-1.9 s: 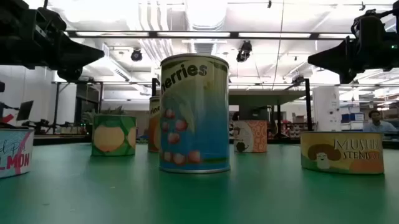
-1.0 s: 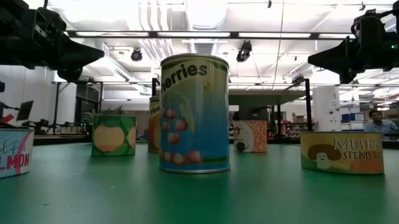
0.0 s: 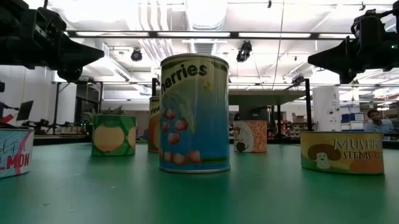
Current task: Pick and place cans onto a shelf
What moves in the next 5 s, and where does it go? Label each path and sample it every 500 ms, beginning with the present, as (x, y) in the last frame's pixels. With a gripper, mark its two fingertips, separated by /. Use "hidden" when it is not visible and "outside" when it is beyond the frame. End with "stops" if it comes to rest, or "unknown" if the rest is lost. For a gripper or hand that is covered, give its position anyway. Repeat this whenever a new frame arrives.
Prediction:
small orange and white can: (250, 136) (250, 136) (250, 136) (250, 136) (250, 136) (250, 136) (250, 136) (248, 136) (240, 123) (225, 90) (211, 57)
robot's left gripper: (101, 54)/(101, 54) (101, 54)/(101, 54) (94, 13)/(94, 13) (91, 7)/(91, 7) outside outside outside outside (87, 3)/(87, 3) stops
robot's right gripper: (308, 69)/(308, 69) (308, 69)/(308, 69) (308, 66)/(308, 67) (307, 60)/(307, 62) (293, 43)/(293, 44) (270, 56)/(270, 56) (279, 98)/(279, 98) (270, 119)/(268, 119) (260, 126)/(258, 123) (246, 129)/(246, 125) (231, 76)/(227, 77)

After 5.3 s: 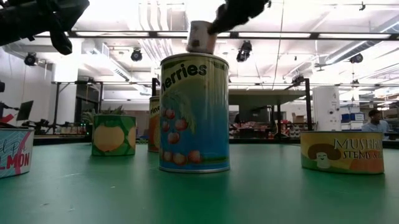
robot's right gripper: (210, 34)/(205, 37) (203, 71)/(201, 73) (198, 76)/(197, 77) (213, 60)/(212, 64) (211, 81)/(211, 82) (201, 77)/(201, 77) (208, 81)/(208, 81) (210, 78)/(210, 78) (198, 76)/(198, 76) (196, 67)/(196, 67) (216, 32)/(216, 32)

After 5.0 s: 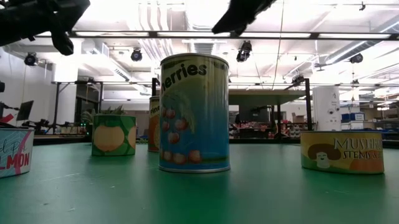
robot's left gripper: (87, 1)/(87, 1) outside outside (126, 27)/(126, 27) (60, 48)/(60, 48) (58, 68)/(62, 52) (98, 97)/(112, 95) (115, 108)/(128, 108) (112, 119)/(124, 122) (120, 111)/(131, 111) (118, 88)/(131, 86)
robot's right gripper: (216, 32)/(216, 32) (253, 25)/(253, 25) (270, 34)/(270, 35) (271, 31)/(270, 32) (271, 32)/(271, 32) stops

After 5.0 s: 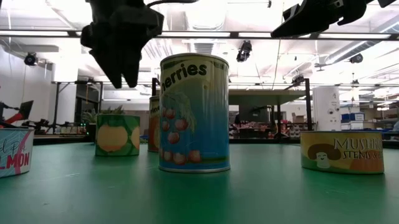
short green can with yellow fruit: (118, 135) (118, 135) (118, 135) (118, 135) (118, 120) (185, 14) hidden hidden hidden hidden hidden
robot's left gripper: (118, 88)/(131, 86) (118, 94)/(142, 88) (112, 115)/(137, 111) (110, 128)/(134, 124) (117, 108)/(136, 101) (180, 19)/(191, 1) (181, 31)/(192, 22) (189, 64)/(200, 59) (178, 84)/(189, 83) (175, 84)/(186, 83) (175, 83)/(187, 82)

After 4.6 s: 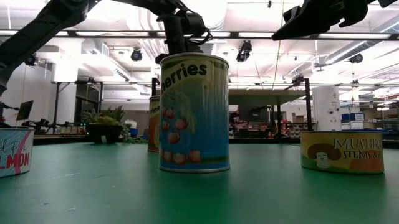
robot's left gripper: (175, 84)/(186, 84) (175, 80)/(187, 78) (180, 78)/(185, 77) (178, 83)/(179, 83) (178, 83)/(178, 83) (181, 67)/(182, 67) outside (184, 34)/(184, 34) (155, 63)/(154, 63) (138, 100)/(138, 100) (141, 81)/(141, 81)
robot's right gripper: (274, 37)/(273, 37) (274, 37)/(273, 37) (274, 37)/(274, 37) (274, 38)/(274, 38) (274, 38)/(274, 38) (274, 38)/(274, 38) (278, 48)/(278, 49) (285, 56)/(285, 56) (262, 69)/(262, 69) (234, 88)/(234, 88) (213, 92)/(213, 92)

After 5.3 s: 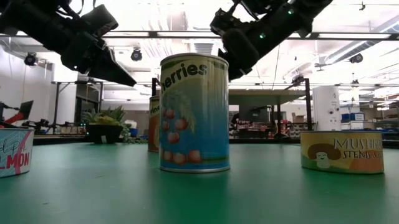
tall pineapple can: (166, 124) (166, 124) (166, 124) (166, 124) (168, 123) (170, 104) (188, 64) (209, 51) (214, 69) (215, 74) (215, 74)
robot's left gripper: (133, 82)/(133, 82) (133, 85)/(133, 85) (134, 97)/(134, 97) (144, 112)/(144, 112) (153, 125)/(153, 125) (154, 119)/(154, 119) (146, 73)/(146, 73) (147, 59)/(147, 59) stops
robot's right gripper: (202, 87)/(202, 87) (195, 92)/(196, 92) (205, 110)/(205, 110) (192, 120)/(198, 117) (170, 122)/(180, 117) (166, 108)/(174, 107) (194, 47)/(198, 51) (213, 56)/(215, 59) (216, 61)/(220, 64) (222, 55)/(227, 58) (232, 41)/(233, 47)

